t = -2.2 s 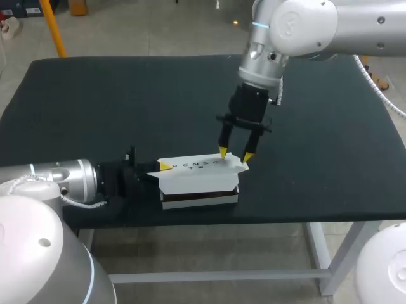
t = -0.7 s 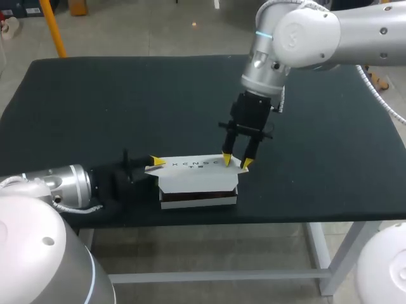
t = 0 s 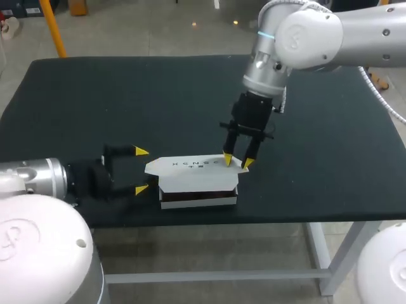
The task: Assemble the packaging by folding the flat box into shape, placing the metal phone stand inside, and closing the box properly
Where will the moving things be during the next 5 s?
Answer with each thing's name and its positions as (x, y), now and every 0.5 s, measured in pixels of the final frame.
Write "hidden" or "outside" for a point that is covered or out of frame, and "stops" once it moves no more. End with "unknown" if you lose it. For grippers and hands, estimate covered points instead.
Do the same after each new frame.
robot's left gripper: (142, 170) (121, 155) (128, 150) (128, 131) (133, 122) (139, 122) (141, 119) (139, 119) (145, 127) (150, 132) (154, 148)

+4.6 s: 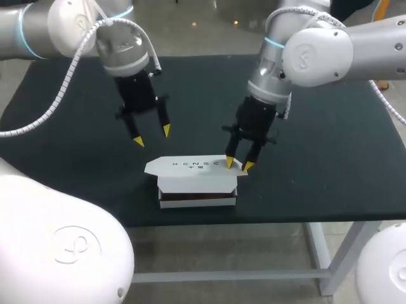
robot's left gripper: (151, 136) (154, 151) (156, 159) (159, 165) (160, 170) (161, 172) (161, 174) (161, 176) stops
robot's right gripper: (239, 166) (239, 166) (240, 167) (239, 169) (239, 169) (238, 170) (239, 171) (239, 174) stops

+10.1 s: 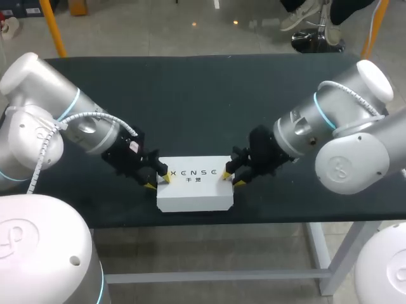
white cardboard box: (195, 184) (195, 184) (195, 183) (194, 181) (194, 180) (193, 178) stops
robot's left gripper: (160, 180) (158, 182) (158, 180) (158, 178) (157, 176) (157, 173) (156, 171) (156, 169) stops
robot's right gripper: (233, 179) (232, 179) (233, 177) (231, 174) (231, 172) (230, 170) (229, 168) (228, 165) stops

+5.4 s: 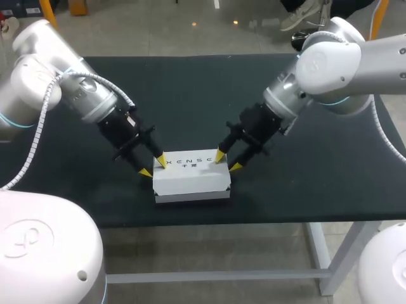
robot's left gripper: (155, 168) (155, 168) (155, 168) (155, 166) (156, 164) (156, 163) (155, 160) (155, 159) (154, 156) stops
robot's right gripper: (227, 163) (227, 163) (227, 164) (227, 161) (226, 158) (226, 157) (226, 155) (226, 154) (225, 152) stops

